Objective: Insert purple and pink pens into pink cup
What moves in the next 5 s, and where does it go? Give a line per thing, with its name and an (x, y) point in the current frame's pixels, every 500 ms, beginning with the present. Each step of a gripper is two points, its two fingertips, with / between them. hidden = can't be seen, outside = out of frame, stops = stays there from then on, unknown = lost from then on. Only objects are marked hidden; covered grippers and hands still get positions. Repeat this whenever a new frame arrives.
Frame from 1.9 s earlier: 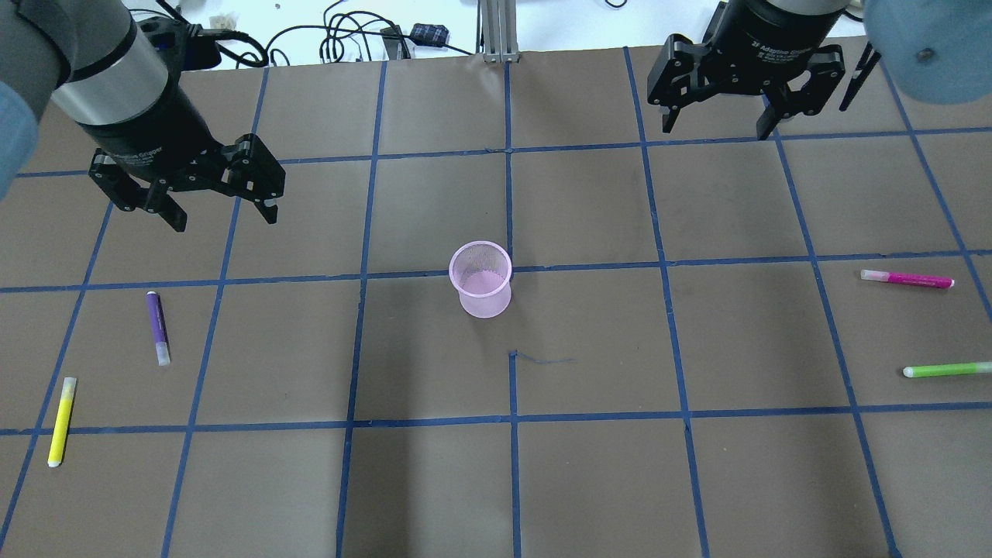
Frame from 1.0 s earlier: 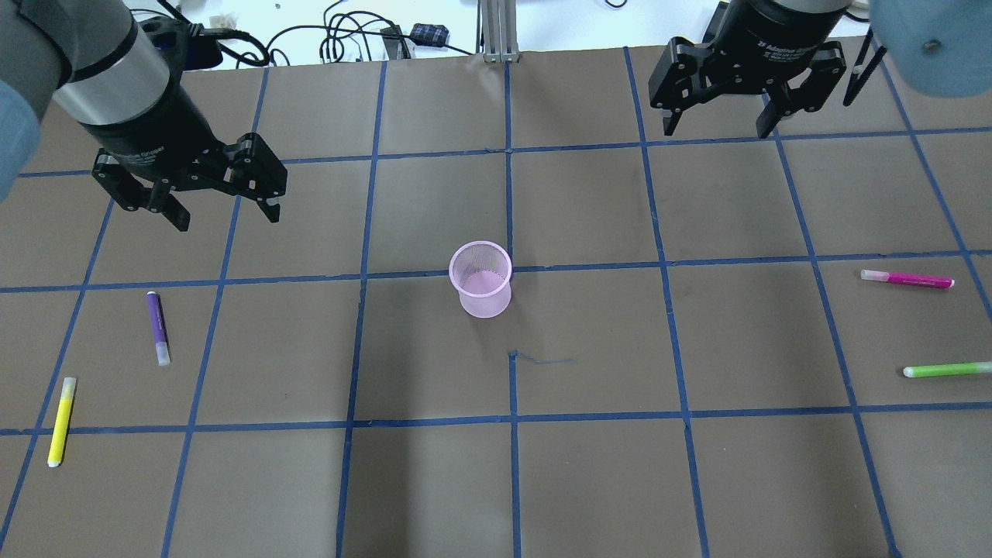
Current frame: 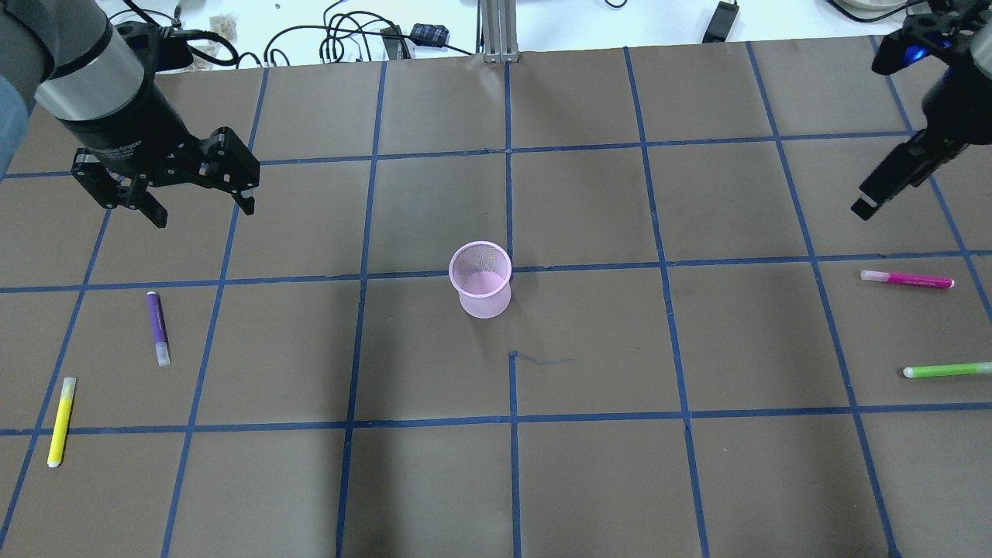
purple pen: (158, 329) (158, 329) (158, 329) (158, 329) (158, 329) (158, 329) (158, 329) (158, 329) (158, 328) (159, 323) (144, 289)
pink pen: (907, 279) (907, 279) (907, 279) (907, 279) (907, 279) (907, 279) (901, 264) (890, 235) (817, 177) (675, 182) (571, 201)
robot's left gripper: (170, 222)/(250, 210) (112, 224)/(186, 202) (104, 249)/(166, 224) (107, 272)/(163, 248) (111, 293)/(165, 271) (119, 302)/(171, 280) (130, 305)/(174, 287) (143, 303)/(168, 292) (144, 305)/(170, 294) (154, 301)/(163, 297) (134, 265)/(144, 261)
robot's right gripper: (857, 212)/(906, 183) (927, 278)/(941, 232) (935, 286)/(936, 237) (935, 290)/(931, 239) (926, 298)/(922, 256) (920, 295)/(916, 264) (918, 284)/(916, 274) (910, 243)/(910, 233) (827, 184)/(828, 173) (686, 183)/(687, 171) (575, 211)/(576, 199)

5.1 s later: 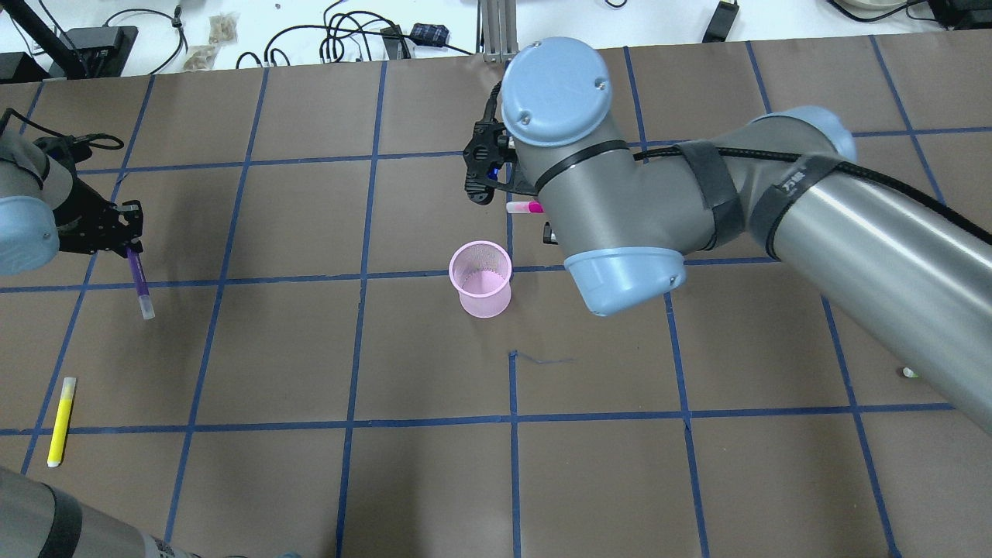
purple pen: (139, 281) (154, 247) (156, 241) (158, 243) (173, 228) (255, 187) (320, 174) (428, 182) (459, 217) (463, 235) (466, 250)
pink pen: (556, 206) hidden hidden hidden hidden (488, 277) stops
robot's left gripper: (130, 253)/(140, 250) (143, 212)/(153, 209) (146, 207)/(157, 204) (148, 210)/(159, 207) (159, 194)/(170, 191) (243, 149)/(254, 146) (348, 122)/(359, 119) (424, 151)/(435, 148) (441, 178)/(451, 174) (438, 197)/(449, 193) (442, 208)/(452, 203)
robot's right gripper: (563, 214)/(565, 201) (528, 239)/(528, 226) (514, 258)/(514, 246) (509, 268)/(507, 254) (510, 267)/(506, 216) (561, 175)/(570, 106) (659, 140)/(682, 67) (645, 144)/(705, 92) (625, 148)/(704, 127) (629, 165)/(714, 163) (630, 164)/(717, 164)

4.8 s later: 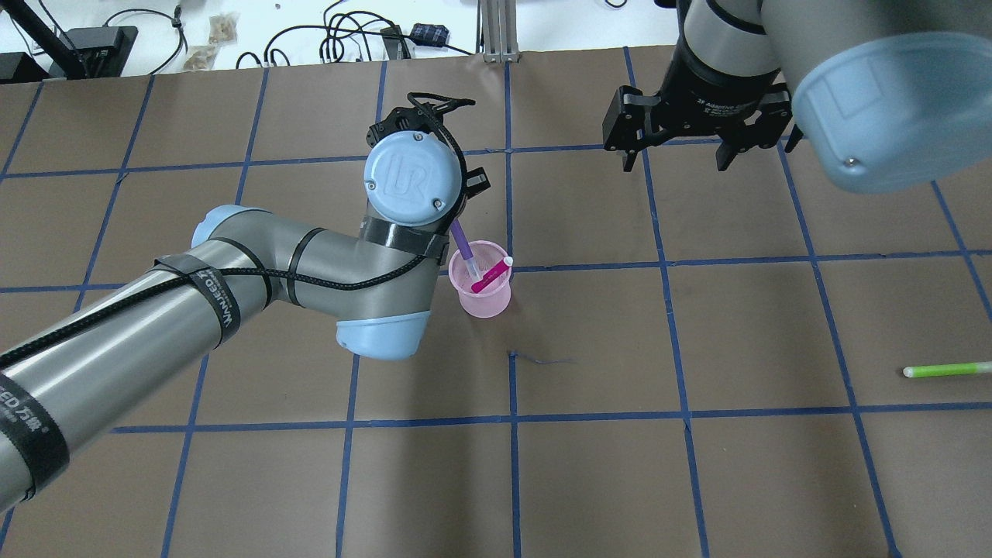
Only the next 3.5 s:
purple pen: (463, 246) (470, 255) (473, 267) stops
robot's left gripper: (440, 204)/(450, 199) (446, 213)/(456, 208) (439, 220)/(471, 205) (420, 207)/(477, 185) (371, 162)/(435, 151) (265, 165)/(333, 166) (220, 195)/(293, 194) (205, 208)/(283, 207)
robot's right gripper: (629, 164)/(715, 164) (631, 163)/(718, 163) (632, 163)/(718, 163) (632, 163)/(719, 163) (632, 163)/(719, 163) (638, 154)/(725, 155) (654, 146)/(740, 152) (654, 149)/(740, 154)

